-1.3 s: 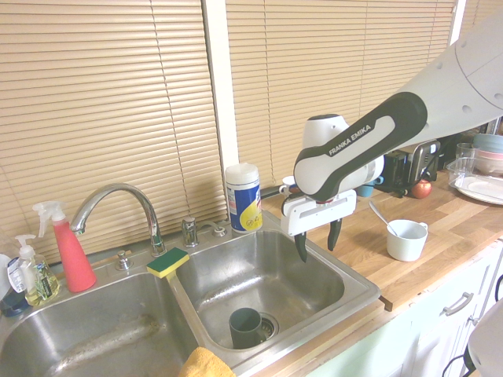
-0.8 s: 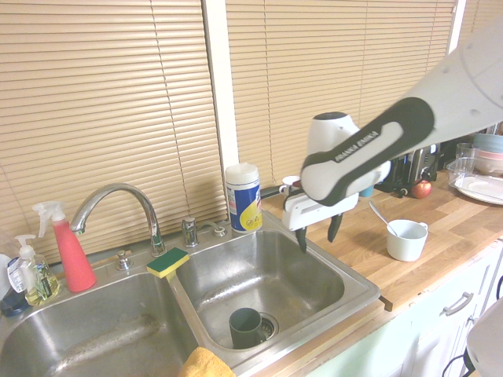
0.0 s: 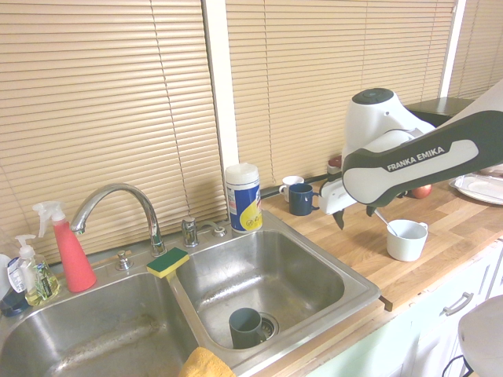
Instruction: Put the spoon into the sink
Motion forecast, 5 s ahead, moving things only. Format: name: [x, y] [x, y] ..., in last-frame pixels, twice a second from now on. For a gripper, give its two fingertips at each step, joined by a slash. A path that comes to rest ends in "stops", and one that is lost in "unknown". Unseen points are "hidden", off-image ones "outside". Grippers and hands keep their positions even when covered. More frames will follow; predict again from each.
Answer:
metal spoon: [387, 225] [387, 225] [387, 225] [387, 225] [387, 225] [389, 229] [393, 229] [393, 226] [387, 215] [371, 202] [334, 233]
robot gripper: [342, 229]/[369, 218] [363, 224]/[391, 212] [374, 234]/[402, 222] [377, 232]/[405, 221] [380, 229]/[405, 218] [384, 226]/[396, 220] [389, 224]/[393, 222] [389, 217]/[393, 215] [384, 202]/[387, 200] [368, 190]/[372, 188] [328, 220]/[332, 218]

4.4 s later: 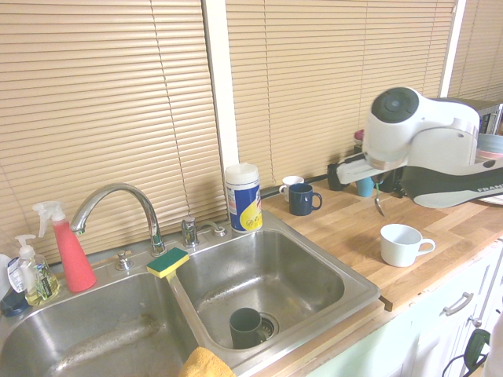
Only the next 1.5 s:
metal spoon: [378, 196] [342, 227] hidden [288, 302]
robot gripper: [376, 184]/[380, 182] [336, 214]/[340, 212] [286, 248]/[290, 246] [273, 281]/[277, 279]

